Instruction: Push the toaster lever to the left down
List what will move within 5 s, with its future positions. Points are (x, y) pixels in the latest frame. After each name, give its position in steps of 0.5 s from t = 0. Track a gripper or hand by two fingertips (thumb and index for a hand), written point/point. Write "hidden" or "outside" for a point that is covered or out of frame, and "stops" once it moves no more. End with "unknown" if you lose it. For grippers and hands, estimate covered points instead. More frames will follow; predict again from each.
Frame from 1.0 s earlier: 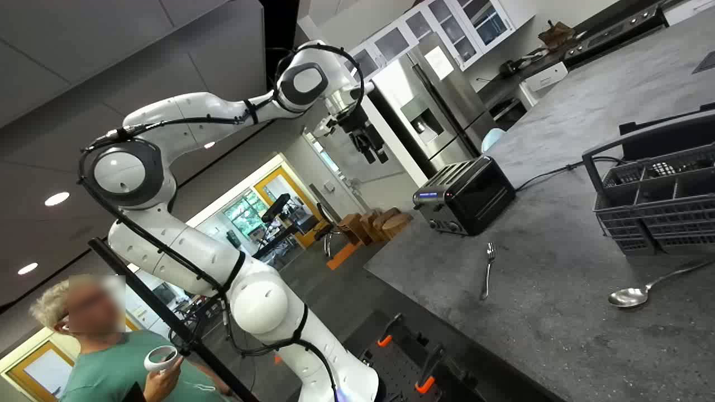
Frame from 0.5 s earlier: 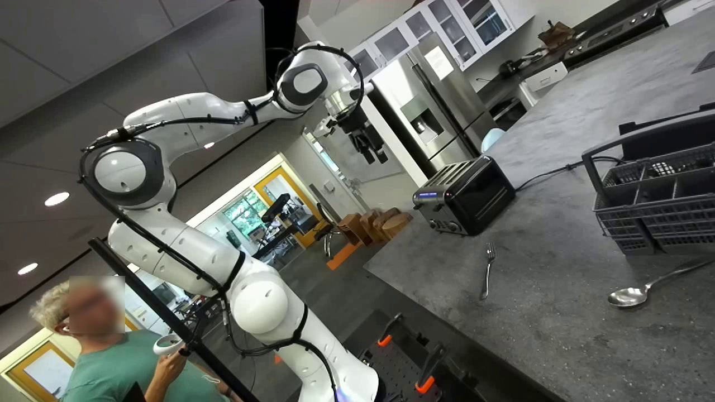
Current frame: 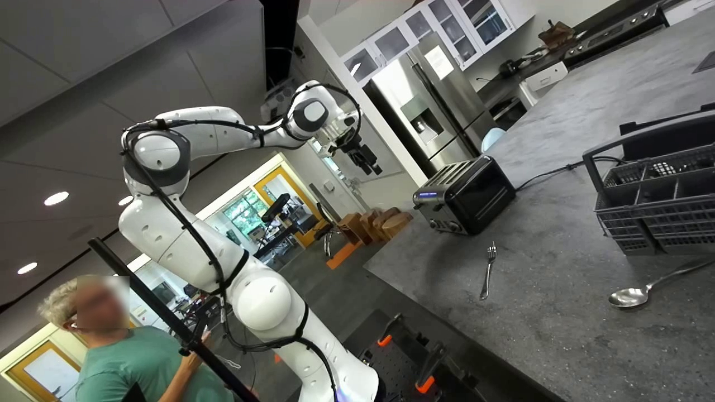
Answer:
black toaster lever: (418, 207) (418, 207) (418, 207) (418, 207) (418, 207) (418, 207) (418, 207) (418, 208) (420, 211) (424, 216) (427, 219)
human hand on the left: (195, 343)/(210, 333) (194, 346)/(210, 338) (150, 362)/(166, 354) (157, 364)/(172, 355) (163, 362)/(178, 354) (169, 362)/(183, 356) (173, 363)/(189, 357) (177, 367)/(193, 360) (180, 374)/(197, 367) (184, 385)/(201, 377) (190, 394)/(206, 386)
gripper: (380, 172)/(371, 173) (398, 187)/(390, 186) (402, 189)/(394, 188) (408, 195)/(403, 194) (410, 201)/(410, 201) (412, 201)/(412, 201) (415, 202)/(415, 202) (417, 204)/(417, 204) (419, 207)/(419, 207) (423, 213)/(423, 213) (425, 216)/(425, 216)

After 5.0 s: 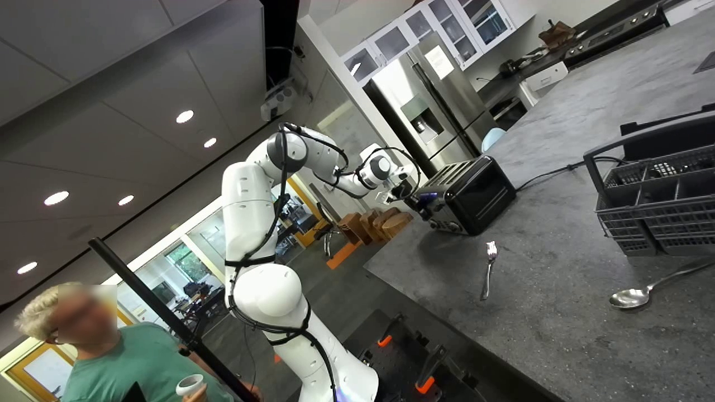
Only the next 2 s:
human hand on the left: (190, 394)/(206, 386) (193, 399)/(209, 394) (152, 383)/(167, 374) (124, 374)/(138, 363) (106, 372)/(120, 360)
gripper: (425, 216)/(425, 216) (426, 217)/(426, 217) (425, 215)/(425, 215) (416, 201)/(416, 201) (404, 185)/(404, 185)

